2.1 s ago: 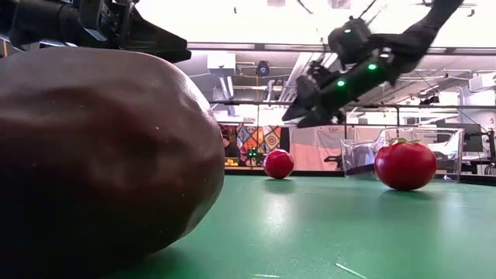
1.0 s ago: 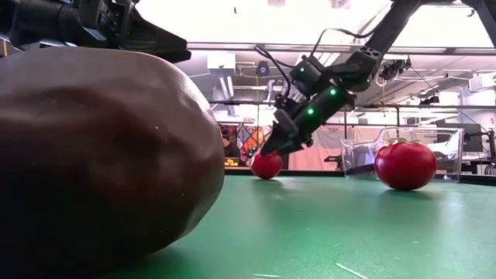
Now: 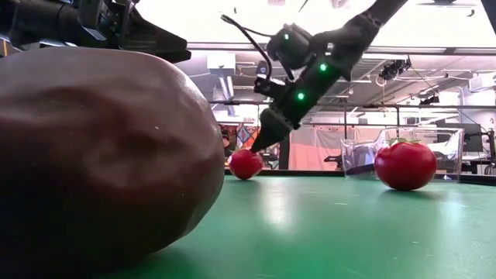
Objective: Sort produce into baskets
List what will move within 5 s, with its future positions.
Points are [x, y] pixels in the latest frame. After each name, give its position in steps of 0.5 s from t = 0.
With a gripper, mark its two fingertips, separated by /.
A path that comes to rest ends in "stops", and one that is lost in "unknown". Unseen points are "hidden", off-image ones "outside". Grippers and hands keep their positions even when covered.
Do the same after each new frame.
small red round fruit: [245, 164] [250, 164] [252, 164] [248, 163] [239, 153] [226, 129] [211, 78] [208, 64] [207, 59] [205, 54] [160, 60]
robot's left gripper: [189, 45]/[185, 35] [189, 46]/[185, 36] [189, 47]/[185, 37] [189, 47]/[185, 38] [189, 48]/[185, 39] [184, 70]/[182, 66] [186, 69]/[183, 60] [213, 64]/[210, 60] [210, 54]/[207, 51] [208, 54]/[206, 51] [161, 56]/[163, 53]
robot's right gripper: [252, 150]/[260, 143] [249, 144]/[260, 141] [261, 157]/[258, 141] [258, 178]/[253, 158] [249, 174]/[248, 160] [231, 138]/[233, 132] [215, 82]/[216, 82] [214, 77]/[214, 78] [212, 73]/[212, 75] [222, 67]/[225, 69] [250, 90]/[251, 89]

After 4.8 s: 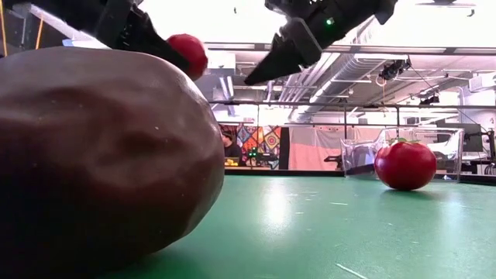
small red round fruit: [184, 58] [126, 64] hidden hidden hidden hidden hidden hidden hidden hidden hidden
robot's left gripper: [187, 57]/[187, 55] [122, 61]/[129, 60] [110, 95]/[121, 95] [121, 129]/[131, 129] [118, 132]/[125, 134] [115, 130]/[119, 134] [115, 131]/[116, 134] [114, 131]/[116, 134] [129, 109]/[130, 110] [126, 82]/[128, 71] [91, 103]/[91, 96]
robot's right gripper: [246, 84]/[249, 82] [249, 90]/[250, 90] [250, 91]/[250, 91] [254, 96]/[254, 96] [255, 97]/[255, 97] [255, 97]/[255, 97] [255, 97]/[255, 97] [255, 97]/[255, 97] [256, 105]/[256, 105] stops

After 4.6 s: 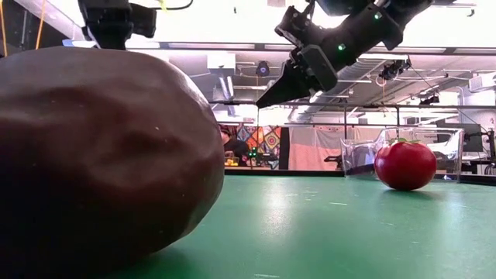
robot's left gripper: [122, 83]/[123, 71] [84, 111]/[81, 105] [103, 126]/[103, 125] [105, 126]/[106, 126] [81, 145]/[83, 149] [63, 160]/[63, 165] [73, 160]/[66, 162] [99, 82]/[67, 67] outside outside outside

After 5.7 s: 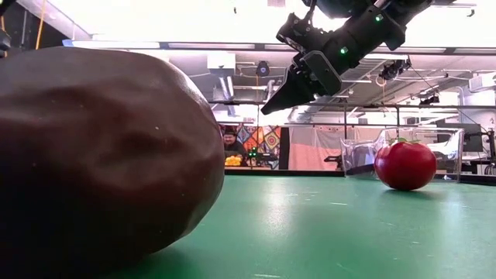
robot's left gripper: outside outside outside outside outside [40, 25]/outside [120, 36]/[109, 23] [166, 68]/[160, 70] [211, 97]/[211, 97] [228, 85]/[228, 85] [226, 84]/[226, 84]
robot's right gripper: [262, 112]/[262, 112] [262, 112]/[262, 112] [262, 112]/[262, 112] [262, 112]/[262, 112] [262, 112]/[262, 112] [263, 105]/[263, 105] [282, 94]/[282, 94] [318, 84]/[318, 84] [334, 115]/[334, 116] [372, 102]/[369, 108] [411, 134]/[402, 134]

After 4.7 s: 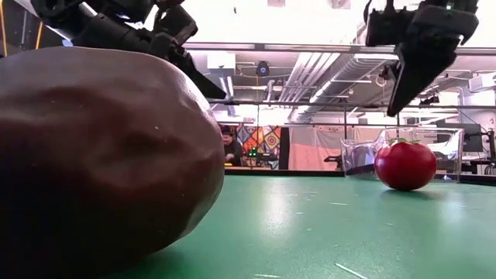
red tomato with green stem: [405, 165] [405, 165] [393, 166] [405, 164] [465, 164] [455, 166] [407, 165] [425, 166] [431, 166] [449, 166] [471, 165]
robot's right gripper: [395, 112]/[391, 117] [412, 140]/[406, 139] [402, 148]/[401, 147] [390, 125]/[390, 125] [416, 109]/[406, 123] [459, 81]/[426, 95] [454, 135]/[442, 133] [428, 137]/[414, 133] [437, 135]/[413, 136] [416, 139]/[415, 143] [414, 140]/[419, 144]

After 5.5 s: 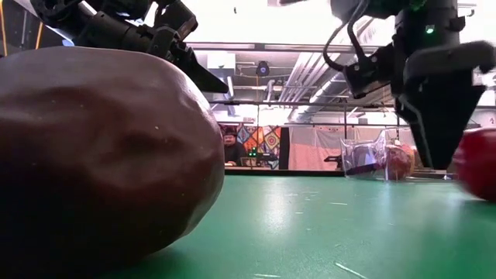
robot's right gripper: [436, 169]/[427, 167] [445, 139]/[427, 143] outside outside outside outside outside outside outside outside outside

